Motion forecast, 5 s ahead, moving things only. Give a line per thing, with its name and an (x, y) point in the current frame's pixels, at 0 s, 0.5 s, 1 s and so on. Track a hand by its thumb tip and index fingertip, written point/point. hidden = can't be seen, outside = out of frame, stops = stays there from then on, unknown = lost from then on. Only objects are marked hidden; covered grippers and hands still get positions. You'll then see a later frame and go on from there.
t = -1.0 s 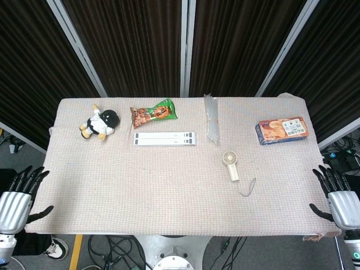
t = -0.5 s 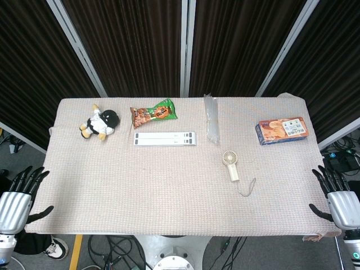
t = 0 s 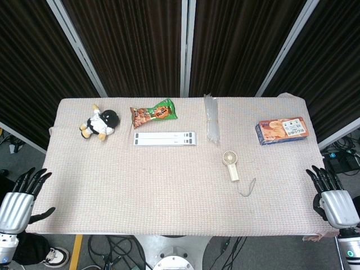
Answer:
left robot hand: (55, 208)/(51, 173) (54, 208)/(51, 173) (49, 206)/(45, 172) (46, 204)/(40, 168) (43, 204)/(37, 169) (43, 203)/(37, 168) (43, 203)/(37, 168) (44, 203)/(37, 168) (45, 202)/(39, 167) (49, 203)/(44, 168) (53, 203)/(48, 168)
right robot hand: (317, 197)/(306, 170) (299, 190)/(287, 171) (265, 193)/(250, 174) (251, 184)/(237, 167) (245, 182)/(232, 166) (245, 182)/(232, 165) (246, 182)/(233, 165) (246, 183)/(234, 165) (250, 179)/(238, 161) (277, 175)/(264, 152) (313, 204)/(313, 168)

